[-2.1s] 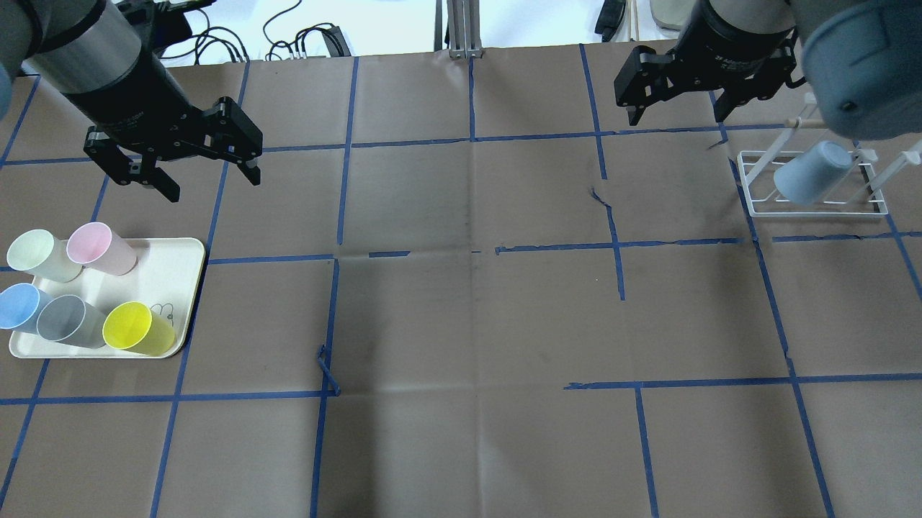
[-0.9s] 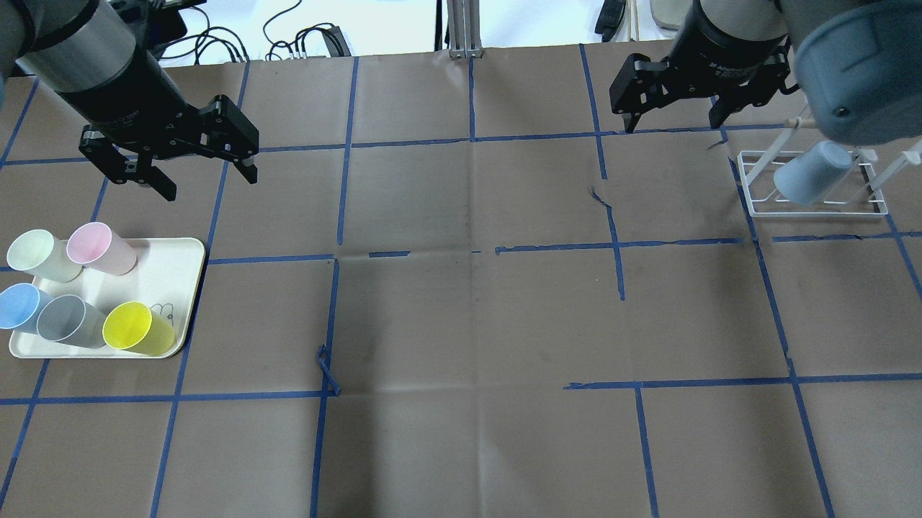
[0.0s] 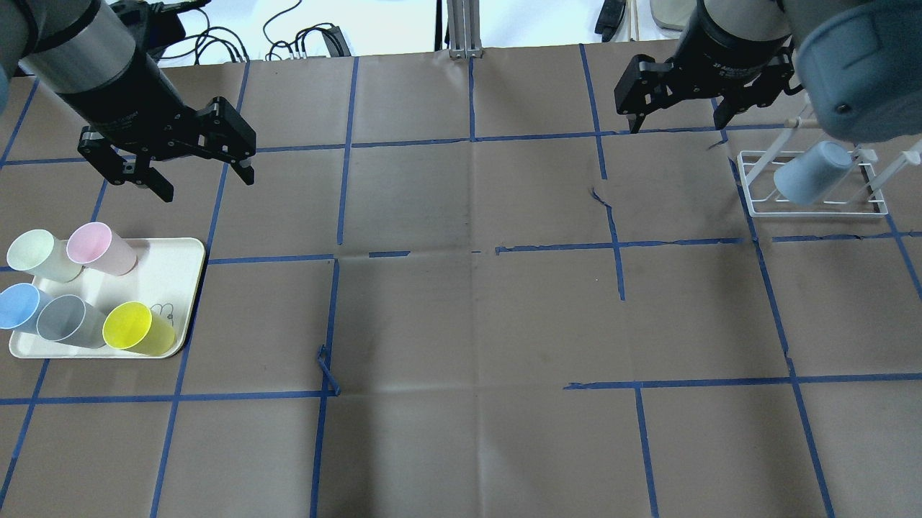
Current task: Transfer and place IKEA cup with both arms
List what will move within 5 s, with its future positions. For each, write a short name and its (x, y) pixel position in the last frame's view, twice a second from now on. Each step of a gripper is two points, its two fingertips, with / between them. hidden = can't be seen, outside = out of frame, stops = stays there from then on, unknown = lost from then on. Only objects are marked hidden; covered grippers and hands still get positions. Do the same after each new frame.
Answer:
robot's left gripper: (175, 195)/(248, 179) (184, 197)/(258, 183) (212, 213)/(287, 204) (205, 206)/(282, 203) (197, 195)/(273, 193) stops
robot's right gripper: (637, 126)/(714, 123) (681, 117)/(759, 118) (777, 110)/(855, 102) (863, 122)/outside (843, 148)/(906, 137) (814, 141)/(873, 132) (791, 148)/(847, 142) (786, 153)/(841, 146) (787, 157)/(843, 150) (793, 160)/(849, 153) (787, 170)/(843, 164)

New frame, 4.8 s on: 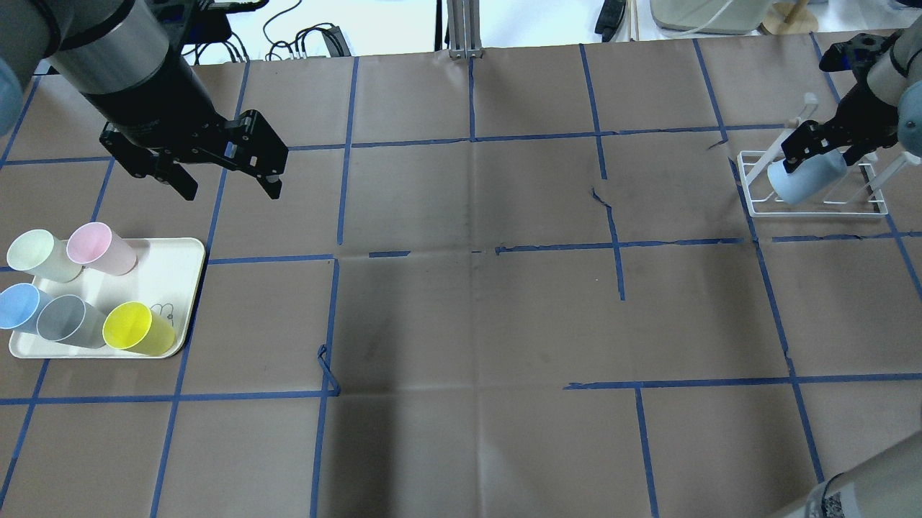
light blue cup: (807, 174) (804, 174) (805, 175) (805, 176) (805, 174) (811, 164) (838, 146) (868, 128) (796, 132) (650, 142) (496, 166)
robot's left gripper: (198, 193)/(274, 192) (199, 192)/(275, 190) (192, 194)/(269, 194) (186, 193)/(263, 193) (187, 196)/(264, 196) (189, 198)/(265, 198) (189, 198)/(265, 199) (191, 198)/(266, 200) (192, 195)/(262, 201) (230, 220)/(280, 206) (263, 229)/(283, 195)
robot's right gripper: (791, 165)/(847, 159) (787, 170)/(842, 164) (789, 168)/(844, 160) (793, 171)/(845, 165) (794, 169)/(835, 165) (802, 159)/(843, 155) (825, 143)/(870, 139) (863, 118)/(915, 112) (802, 117)/(849, 119) (657, 124)/(688, 144) (511, 141)/(529, 180)

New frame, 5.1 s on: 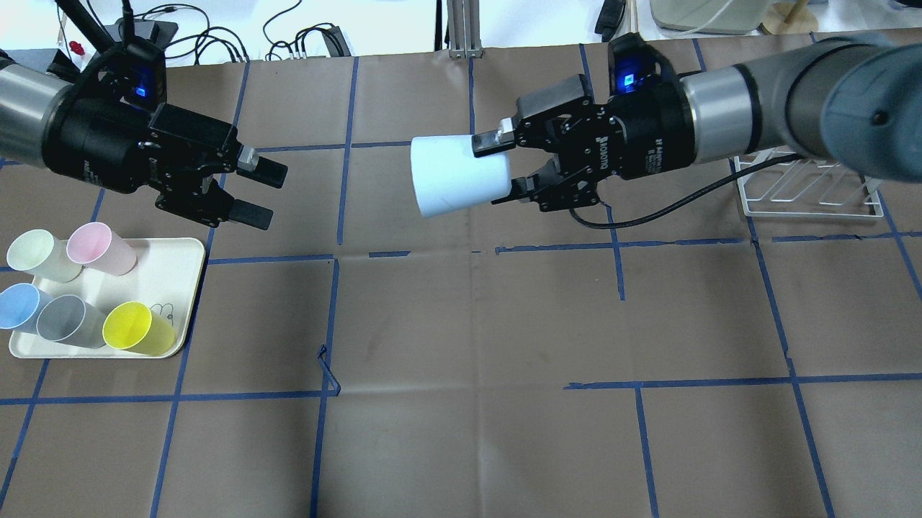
light blue cup: (460, 173) (397, 196) (392, 204) (391, 205) (390, 206) (390, 206) (390, 206) (389, 209) (380, 197) (319, 220) (233, 239)
robot's left gripper: (273, 220)/(287, 180) (297, 178)/(299, 127) (331, 180)/(334, 126) (348, 189)/(353, 140) (368, 201)/(373, 164) (374, 208)/(379, 180) (378, 195)/(378, 193) (378, 193)/(378, 190) (370, 180)/(371, 178) (325, 199)/(326, 197) (249, 228)/(251, 227)
robot's right gripper: (477, 149)/(493, 191) (412, 179)/(422, 223) (409, 187)/(418, 229) (409, 187)/(417, 229) (408, 187)/(416, 229) (408, 186)/(416, 229) (408, 187)/(416, 229) (414, 175)/(424, 232) (431, 161)/(439, 222) (490, 155)/(508, 211) (527, 158)/(579, 190)

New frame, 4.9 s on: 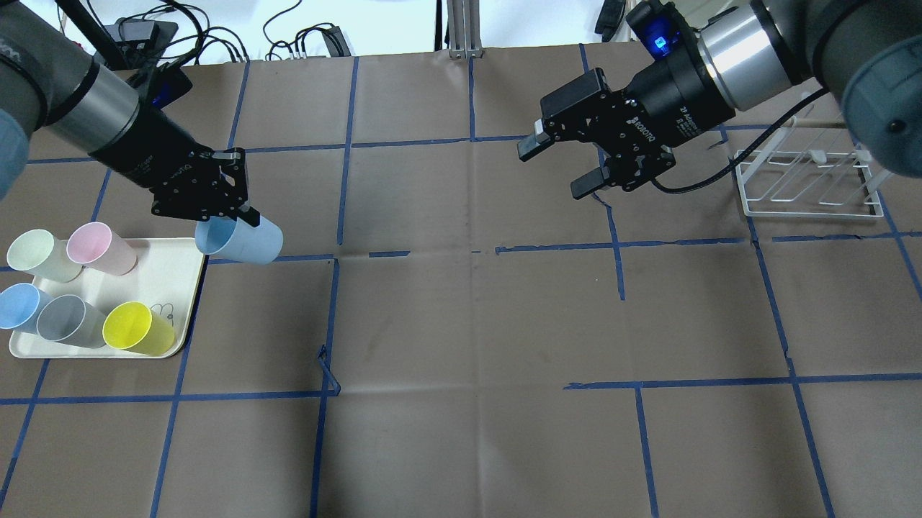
light blue cup: (239, 237) (189, 252) (159, 260) (157, 264) stops
robot's left gripper: (256, 224)/(257, 223) (211, 245)/(213, 245) (176, 253)/(178, 253) (171, 260)/(174, 260) (170, 262)/(172, 262) (168, 264)/(171, 264) (154, 260)/(185, 260) (136, 228)/(194, 229) (163, 172)/(231, 175) (205, 165)/(276, 174) (212, 168)/(284, 176)
robot's right gripper: (522, 155)/(569, 191) (571, 169)/(643, 172) (610, 152)/(686, 152) (628, 144)/(705, 153) stops

